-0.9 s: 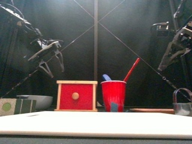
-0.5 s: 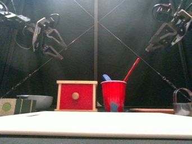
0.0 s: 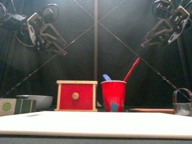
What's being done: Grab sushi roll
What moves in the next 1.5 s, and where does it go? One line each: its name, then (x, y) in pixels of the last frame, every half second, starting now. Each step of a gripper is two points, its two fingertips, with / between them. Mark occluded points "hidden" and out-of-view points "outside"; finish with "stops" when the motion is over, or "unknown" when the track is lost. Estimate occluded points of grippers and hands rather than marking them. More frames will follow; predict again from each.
left gripper: (66, 54)/(66, 45) (66, 53)/(66, 42) (44, 71)/(52, 64) (22, 89)/(38, 86)
right gripper: (142, 45)/(143, 47) (140, 50)/(141, 52) (142, 54)/(145, 55) (145, 57)/(148, 59)

